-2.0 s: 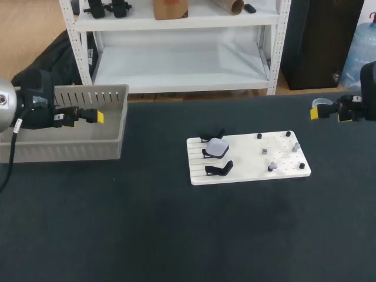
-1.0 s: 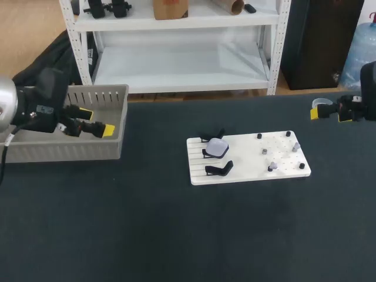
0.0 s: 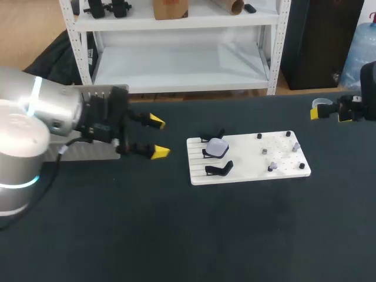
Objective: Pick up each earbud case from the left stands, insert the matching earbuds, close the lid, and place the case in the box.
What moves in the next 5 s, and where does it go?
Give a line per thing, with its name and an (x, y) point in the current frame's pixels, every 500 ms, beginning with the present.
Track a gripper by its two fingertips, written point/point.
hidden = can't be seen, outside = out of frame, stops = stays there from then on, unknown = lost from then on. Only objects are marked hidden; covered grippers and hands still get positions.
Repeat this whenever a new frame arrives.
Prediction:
lavender earbud case: (217, 147) (217, 147) (217, 147) (217, 147) (217, 147) (217, 147) (217, 147) (217, 146) (215, 142) (212, 113) (231, 103)
robot's left gripper: (161, 125)/(165, 150) (180, 128)/(184, 152) (190, 134)/(196, 157) (206, 137)/(212, 159) (210, 140)/(215, 159) (213, 145)/(215, 156) (214, 147)/(216, 156) (216, 148)/(217, 154) (215, 144)/(216, 149) (211, 114)/(212, 121) (229, 102)/(230, 109)
robot's right gripper: (313, 116)/(340, 118) (313, 116)/(340, 118) (313, 116)/(340, 118) (313, 116)/(340, 118) (313, 116)/(340, 118) (313, 116)/(340, 118) (313, 116)/(340, 118) (313, 116)/(340, 118) (313, 116)/(340, 118) (310, 114)/(336, 117) (275, 122)/(302, 121)

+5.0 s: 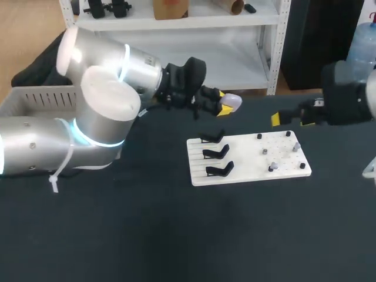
lavender earbud case: (231, 103) (246, 105) (243, 106) (241, 110) (232, 109) (216, 104) (218, 111) (220, 118) (220, 121) stops
robot's left gripper: (229, 102)/(230, 109) (244, 104)/(244, 111) (244, 106)/(244, 113) (243, 111)/(243, 119) (231, 111)/(232, 118) (215, 103)/(216, 110) (212, 99)/(213, 106) (222, 122)/(223, 128) stops
robot's right gripper: (275, 122)/(302, 121) (258, 125)/(285, 124) (250, 122)/(277, 121) (249, 116)/(276, 116) (258, 113)/(284, 107) (292, 129)/(319, 117) (298, 144)/(323, 129) (305, 151)/(330, 135) (305, 146)/(331, 130) (299, 151)/(324, 131) (293, 153)/(315, 140)

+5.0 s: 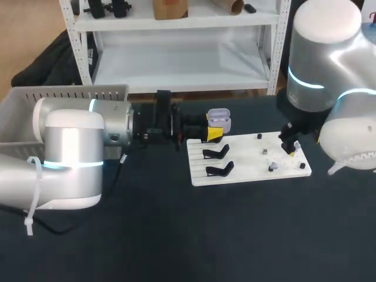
lavender earbud: (297, 146) (297, 146) (297, 146) (297, 146) (297, 146) hidden hidden hidden (273, 120) (258, 114) (243, 110)
robot's right gripper: (293, 153)/(315, 140) (293, 152)/(307, 144) (294, 152)/(306, 146) (294, 151)/(304, 146) (296, 151)/(302, 149) (300, 138)/(305, 136) (307, 135)/(312, 132) (300, 138)/(306, 136) (280, 134)/(287, 133) (252, 116)/(260, 117) (243, 112)/(251, 113)

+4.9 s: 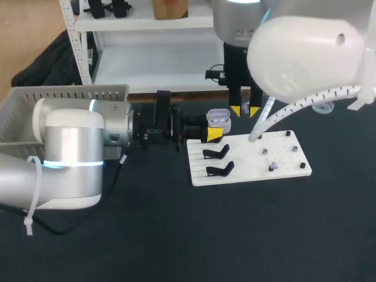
lavender earbud: (246, 109) (229, 115) (226, 113) (222, 112) hidden hidden hidden hidden hidden (224, 121) (224, 121)
robot's right gripper: (243, 113)/(251, 113) (228, 119)/(235, 118) (221, 120)/(228, 118) (220, 117)/(228, 116) (228, 117)/(235, 115) (226, 119)/(233, 118) (222, 120)/(229, 120) (224, 119)/(231, 119) (224, 121)/(231, 121) (217, 114)/(235, 114) (245, 131)/(271, 134)

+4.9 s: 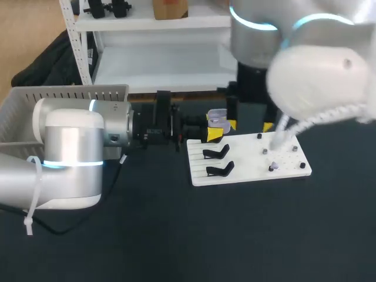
lavender earbud: (274, 166) (274, 166) (274, 166) (274, 166) (274, 166) (274, 166) (274, 166) (274, 166) (274, 166) (275, 166) (275, 156)
robot's right gripper: (238, 127)/(264, 129) (259, 147)/(290, 154) (268, 159)/(293, 169) (261, 162)/(286, 173) (264, 164)/(283, 173) (267, 168)/(283, 174) (269, 169)/(283, 174) (268, 170)/(280, 174) (268, 170)/(277, 173) (270, 170)/(279, 173) (272, 170)/(278, 172)

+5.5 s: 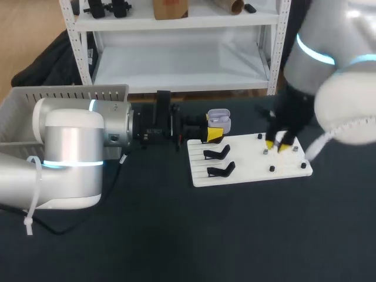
lavender earbud: (276, 143) (251, 119) (230, 107) (219, 112) (216, 117) (216, 118) stops
robot's right gripper: (272, 148)/(278, 150) (244, 113)/(251, 113) (220, 110)/(227, 110) (216, 117)/(223, 115) (213, 121)/(219, 120) (213, 121)/(220, 119) (213, 123)/(219, 122) (209, 124)/(222, 121) (209, 122)/(222, 119) (207, 121)/(219, 117) (213, 106)/(226, 103)

